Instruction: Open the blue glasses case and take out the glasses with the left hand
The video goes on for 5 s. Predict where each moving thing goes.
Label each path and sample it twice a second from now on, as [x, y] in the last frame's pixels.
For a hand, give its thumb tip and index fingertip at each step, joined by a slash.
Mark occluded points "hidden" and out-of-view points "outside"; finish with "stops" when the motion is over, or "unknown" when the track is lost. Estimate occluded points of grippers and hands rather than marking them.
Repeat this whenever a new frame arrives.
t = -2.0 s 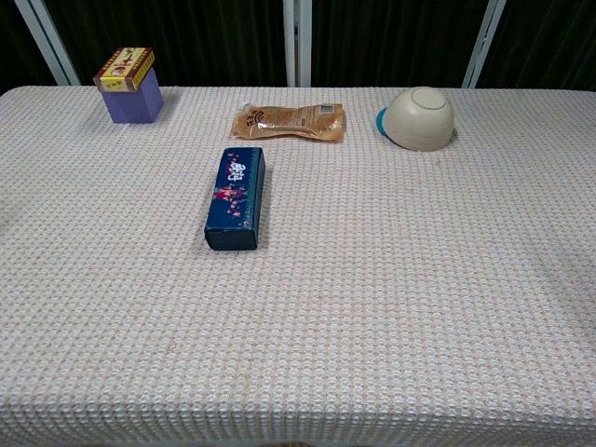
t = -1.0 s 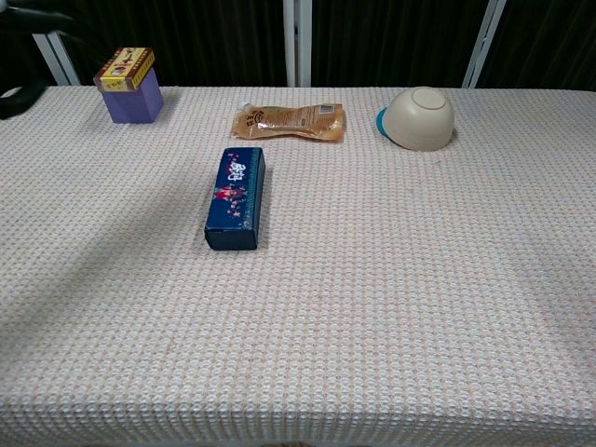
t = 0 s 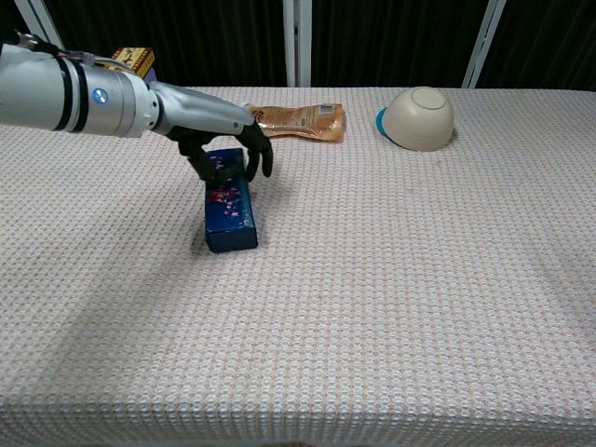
blue glasses case: [229, 200] [173, 216] [173, 216] [173, 216] [173, 216] [174, 215] [172, 213] [168, 210] [170, 195] stops
left robot hand: [240, 168]/[250, 180] [153, 179]/[161, 190] [166, 201]/[190, 175] [170, 214]/[195, 182] [165, 222]/[194, 190] [166, 222]/[192, 192] [171, 216]/[188, 191] [174, 205]/[177, 188] [158, 168]/[175, 156] [159, 129]/[174, 139] [185, 186]/[197, 195]

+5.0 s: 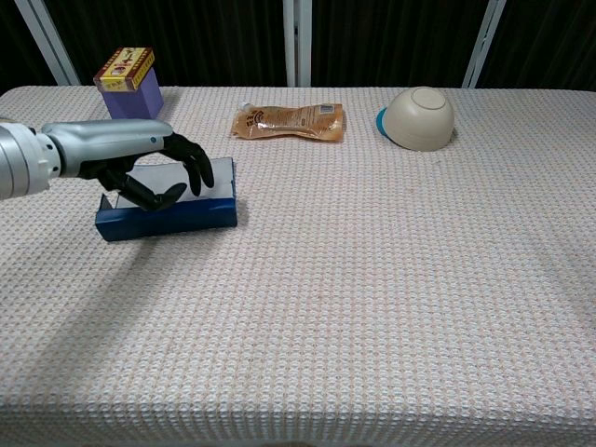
blue glasses case: [170, 198] [186, 222] [186, 224] [197, 220] [232, 211] [234, 210] [224, 212] [190, 217] [164, 210] [164, 210] [158, 217]
round wire-frame glasses: hidden [173, 232] [171, 235] [176, 228] [202, 209] [208, 206] [199, 204] [176, 196] [166, 184] [166, 184] [168, 190]
left robot hand: [185, 186]/[197, 195] [185, 220]/[193, 233] [137, 232]/[179, 180] [133, 214]/[183, 143] [179, 183]/[227, 117] [207, 194]/[256, 127] [190, 209]/[239, 152] [153, 200]/[206, 139] [141, 172]/[180, 116] [156, 176]/[176, 149] [161, 186]/[177, 170]

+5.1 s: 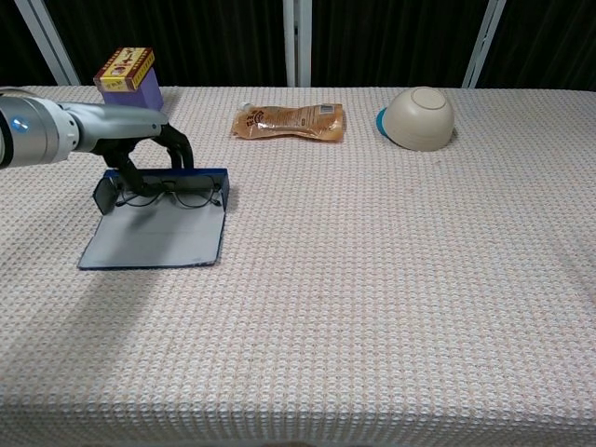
blue glasses case: [156, 219] [155, 223] [155, 223] [160, 216] [189, 184] [188, 175] [190, 182] stops
round wire-frame glasses: [169, 192] [170, 197] [170, 197] [174, 188] [195, 156] [193, 165] [191, 196] [191, 202] stops
left robot hand: [161, 188]/[178, 173] [164, 185]/[175, 176] [163, 184]/[169, 178] [166, 175]/[167, 169] [179, 142]/[180, 134] [188, 133]/[187, 122] [194, 138]/[205, 115] [186, 167]/[205, 149] [178, 192]/[196, 178] [184, 198]/[197, 188] [188, 201]/[193, 197]

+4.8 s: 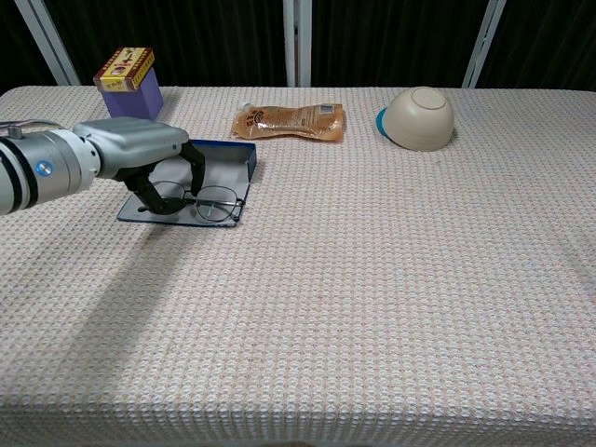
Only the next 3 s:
round wire-frame glasses: [191, 202] [190, 202] [184, 204] [168, 206] [107, 216] [71, 243] [72, 274]
left robot hand: [187, 201]/[195, 196] [189, 201]/[191, 199] [184, 200]/[185, 199] [165, 200]/[168, 198] [101, 210]/[106, 207] [63, 242]/[83, 207] [61, 281]/[104, 197]

